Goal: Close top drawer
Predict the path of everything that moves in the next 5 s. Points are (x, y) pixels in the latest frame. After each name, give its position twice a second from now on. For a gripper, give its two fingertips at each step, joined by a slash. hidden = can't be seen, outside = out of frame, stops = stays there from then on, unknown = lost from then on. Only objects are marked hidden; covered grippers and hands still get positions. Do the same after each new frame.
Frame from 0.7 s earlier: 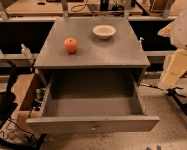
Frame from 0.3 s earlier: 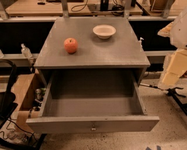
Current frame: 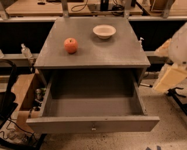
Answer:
grey wooden drawer with metal knob: (93, 100) (93, 100) (93, 100) (93, 100) (93, 100) (93, 99) (93, 97) (93, 95) (93, 92) (93, 88) (93, 82)
white robot gripper with yellow fingers: (156, 51)/(155, 54) (153, 85)/(152, 89) (149, 110)/(148, 114) (145, 124)/(145, 128) (138, 128)/(138, 131) (128, 130)/(128, 134) (122, 126)/(122, 129) (115, 122)/(115, 125) (111, 118)/(111, 120) (109, 112)/(109, 115) (108, 105)/(108, 108)

